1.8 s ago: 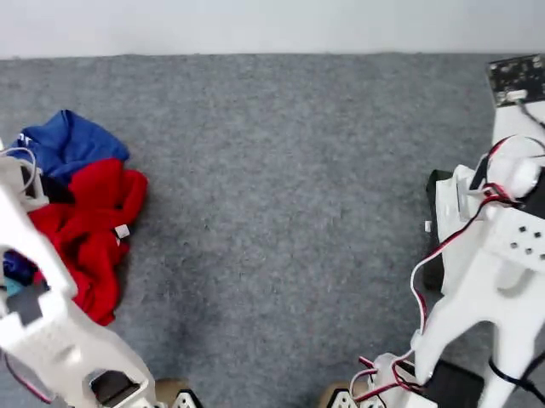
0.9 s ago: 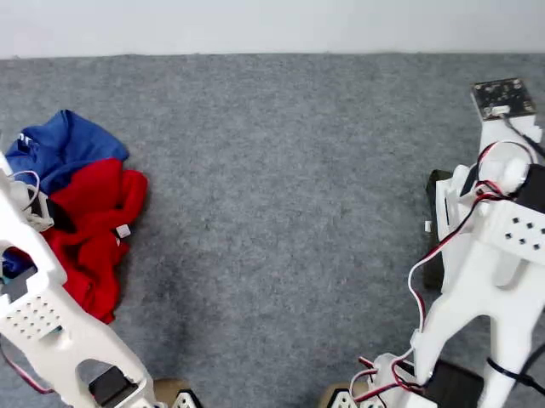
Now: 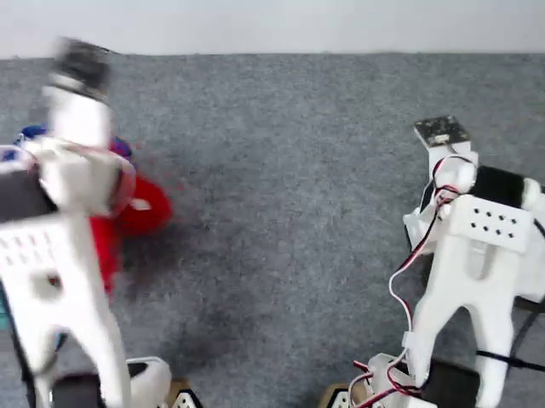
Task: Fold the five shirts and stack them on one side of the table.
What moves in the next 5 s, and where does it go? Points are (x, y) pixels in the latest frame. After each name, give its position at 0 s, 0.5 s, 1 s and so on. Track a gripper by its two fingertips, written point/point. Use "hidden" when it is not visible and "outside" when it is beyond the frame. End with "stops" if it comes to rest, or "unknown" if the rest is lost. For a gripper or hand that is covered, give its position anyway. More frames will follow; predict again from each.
red T-shirt: (109, 218) (197, 202) (245, 192) (254, 242) (253, 241) (253, 241) (253, 241) (253, 241) (247, 239) stops
left gripper: (108, 178)/(102, 174) (190, 164)/(184, 159) (228, 167)/(221, 161) (247, 221)/(237, 212) (244, 226)/(224, 208) (214, 272)/(200, 249) (218, 279)/(203, 257) (222, 267)/(211, 256) (217, 237)/(210, 231) (211, 244)/(204, 238) (210, 251)/(204, 245)
right gripper: (426, 226)/(438, 226) (420, 227)/(432, 227) (415, 227)/(427, 227) (411, 231)/(423, 231) (397, 235)/(409, 233) (381, 241)/(393, 237) (380, 245)/(392, 241) (380, 245)/(392, 241) (372, 244)/(385, 240) (281, 226)/(298, 213) (266, 229)/(284, 215)

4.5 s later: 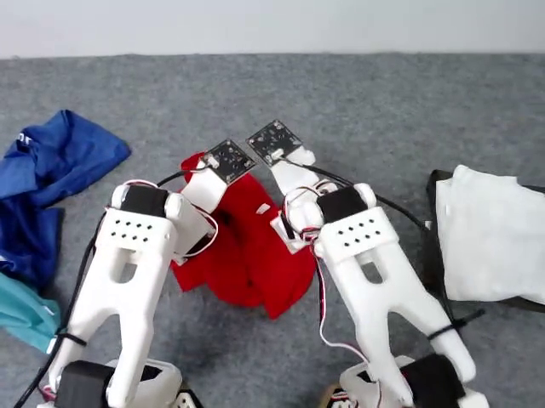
left gripper: (211, 244)/(204, 238) (210, 251)/(204, 245) (210, 251)/(204, 245) (210, 251)/(204, 245) (210, 251)/(204, 245) (210, 251)/(204, 245) (209, 257)/(203, 251) (209, 257)/(203, 251) (209, 257)/(203, 251) (209, 257)/(203, 251) (204, 247)/(197, 241)
right gripper: (281, 226)/(298, 213) (266, 229)/(284, 215) (265, 227)/(283, 213) (263, 224)/(282, 211) (262, 221)/(280, 209) (264, 210)/(278, 201) (261, 216)/(277, 205) (262, 215)/(273, 207) (261, 210)/(272, 202) (261, 215)/(271, 208) (277, 202)/(286, 197)

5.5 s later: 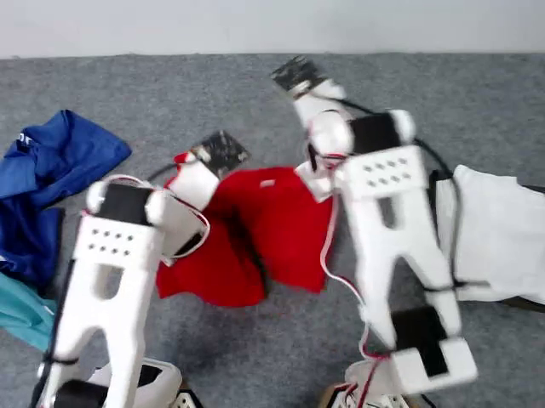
red T-shirt: (243, 229) (260, 183) (250, 236) (243, 229) (249, 213) (263, 191) (266, 172) (263, 196) (270, 214) (283, 209) (283, 208)
left gripper: (194, 229)/(187, 224) (109, 166)/(100, 161) (58, 174)/(41, 163) (26, 151)/(13, 145) (14, 106)/(2, 104) (14, 49)/(2, 47) (6, 76)/(1, 74) (19, 80)/(10, 76) (97, 77)/(83, 72) (205, 106)/(194, 100) (220, 119)/(200, 109)
right gripper: (304, 174)/(313, 169) (419, 136)/(432, 133) (471, 163)/(493, 159) (477, 164)/(500, 161) (499, 142)/(516, 139) (532, 104)/(537, 102) (543, 112)/(543, 110) (531, 119)/(543, 119) (478, 111)/(495, 112) (406, 109)/(417, 108) (366, 104)/(381, 101)

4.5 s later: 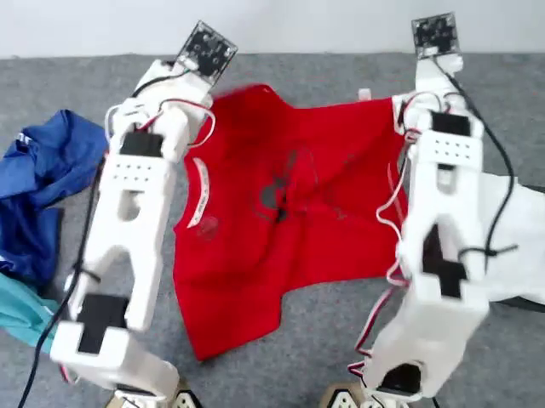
left gripper: (205, 106)/(194, 100) (220, 119)/(200, 109) (215, 140)/(193, 129) (206, 251)/(199, 228) (199, 345)/(204, 313) (204, 361)/(208, 330) (206, 354)/(208, 333) (206, 341)/(207, 332) stops
right gripper: (406, 109)/(417, 108) (366, 104)/(381, 101) (383, 113)/(404, 106) (396, 144)/(417, 140) (407, 168)/(427, 167) (407, 168)/(427, 167) (407, 168)/(427, 167) (403, 182)/(424, 180) (395, 216)/(417, 213) (387, 250)/(410, 246) (391, 256)/(410, 252)

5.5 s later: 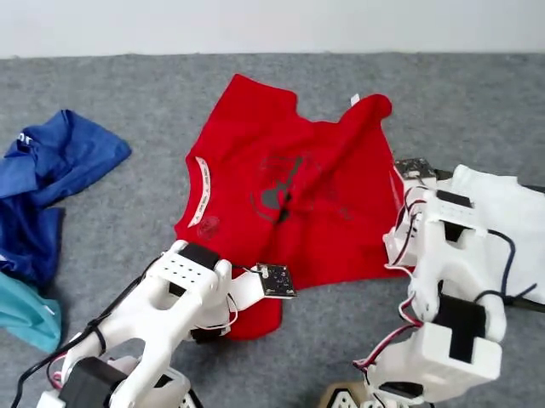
red T-shirt: (285, 207) (287, 208) (298, 199) (293, 202) (288, 207) (291, 223) (288, 241) stops
left gripper: (209, 338)/(209, 330) (209, 338)/(209, 330) (219, 284)/(215, 275) (167, 249)/(160, 242) (131, 226)/(123, 220) (132, 231)/(121, 222) (149, 252)/(135, 240) (189, 279)/(182, 263) (230, 306)/(230, 286) (260, 324)/(263, 310) (262, 323)/(263, 313)
right gripper: (400, 258)/(410, 256) (404, 259)/(412, 257) (407, 268)/(416, 265) (401, 285)/(409, 282) (412, 284)/(421, 281) (410, 290)/(418, 287) (375, 308)/(383, 303) (375, 303)/(384, 298) (375, 299)/(384, 294) stops

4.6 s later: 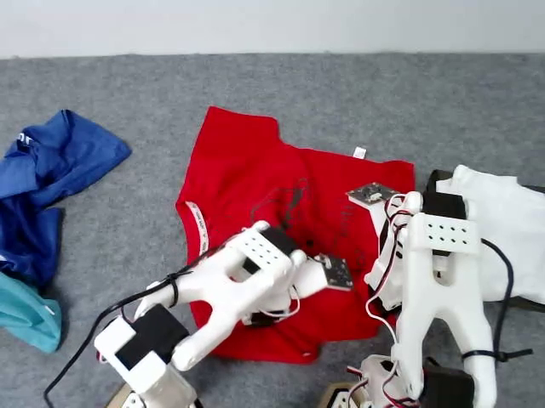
red T-shirt: (288, 241) (288, 239) (286, 230) (282, 220) (281, 203) (274, 200) (272, 201) (269, 187) (267, 197) (265, 214) (254, 221)
left gripper: (263, 325)/(265, 314) (262, 322)/(263, 313) (234, 285)/(230, 277) (214, 242)/(208, 234) (188, 218)/(181, 212) (139, 216)/(132, 210) (129, 216)/(122, 210) (125, 194)/(118, 188) (140, 187)/(133, 181) (161, 185)/(153, 179) (138, 161)/(130, 156)
right gripper: (376, 297)/(384, 292) (376, 297)/(384, 292) (381, 265)/(389, 260) (381, 257)/(390, 252) (386, 236)/(396, 231) (379, 255)/(389, 249) (374, 265)/(384, 259) (412, 209)/(424, 203) (359, 243)/(369, 235) (281, 303)/(287, 294) (211, 346)/(212, 334)

